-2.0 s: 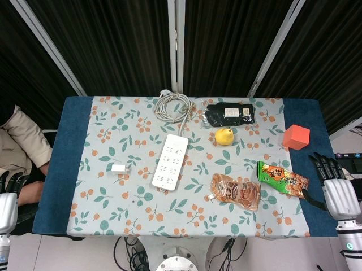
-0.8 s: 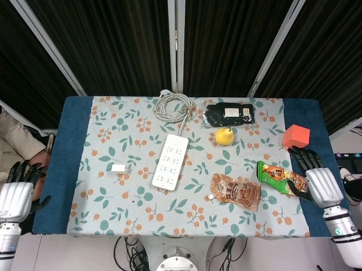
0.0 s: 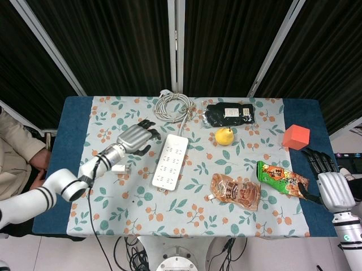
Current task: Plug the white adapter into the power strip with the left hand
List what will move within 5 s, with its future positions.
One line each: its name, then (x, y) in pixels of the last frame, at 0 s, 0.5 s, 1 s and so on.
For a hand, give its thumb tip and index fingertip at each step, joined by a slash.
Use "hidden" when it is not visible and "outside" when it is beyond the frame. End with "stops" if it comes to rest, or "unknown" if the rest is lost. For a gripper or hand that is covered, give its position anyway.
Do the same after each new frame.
white adapter: (120, 169) (120, 169) hidden hidden (120, 169) (120, 169) (120, 169) (123, 169) (131, 169) (134, 171) (134, 171)
white power strip: (170, 162) (170, 162) (170, 162) (163, 161) stops
left robot hand: (150, 146)/(160, 138) (179, 152)/(188, 147) (184, 151)/(192, 145) (173, 142)/(180, 137) (171, 137)/(180, 129) (129, 159)/(139, 138) (106, 170)/(114, 147) (113, 167)/(122, 145) (123, 164)/(133, 142) (124, 163)/(135, 139) (129, 181)/(136, 165)
right robot hand: (300, 183)/(301, 151) (303, 185)/(306, 153) (303, 185)/(307, 152) (304, 185)/(307, 153) (304, 185)/(307, 153) (303, 181)/(306, 149) (305, 181)/(308, 148) (308, 183)/(312, 150) (309, 183)/(313, 151) (311, 183)/(315, 151) (306, 183)/(309, 150)

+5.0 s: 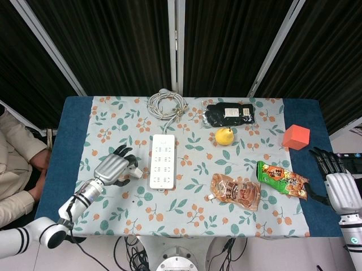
white adapter: (134, 171) (134, 171) (133, 168) (139, 147) (158, 140) (160, 147) (158, 148) (158, 148) (159, 149) hidden hidden
left robot hand: (129, 181)/(136, 165) (131, 177)/(137, 165) (132, 173)/(135, 163) (137, 152)/(140, 142) (157, 144)/(161, 134) (160, 150)/(164, 140) (157, 150)/(161, 141) (157, 150)/(161, 141) (158, 152)/(162, 142) (161, 152)/(166, 143) (162, 153)/(167, 144)
right robot hand: (306, 183)/(309, 150) (307, 183)/(310, 151) (307, 183)/(310, 151) (305, 185)/(309, 152) (309, 185)/(313, 152) (311, 186)/(315, 153) (311, 186)/(315, 153) (311, 186)/(315, 153) (312, 186)/(317, 153) (313, 186)/(318, 154) (314, 186)/(320, 154)

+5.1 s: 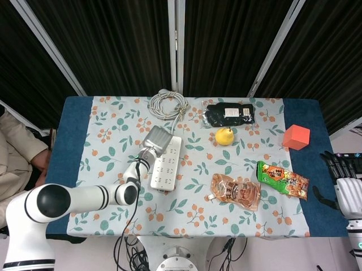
left robot hand: (162, 153)/(167, 144) (162, 155)/(166, 145) (167, 148)/(170, 140) (174, 136)/(174, 131) (172, 134)/(173, 130) (174, 138)/(175, 134) (176, 141)/(177, 137) (179, 142)/(179, 139) (172, 139)/(172, 135) (136, 136)/(137, 122) (101, 142)/(102, 115)

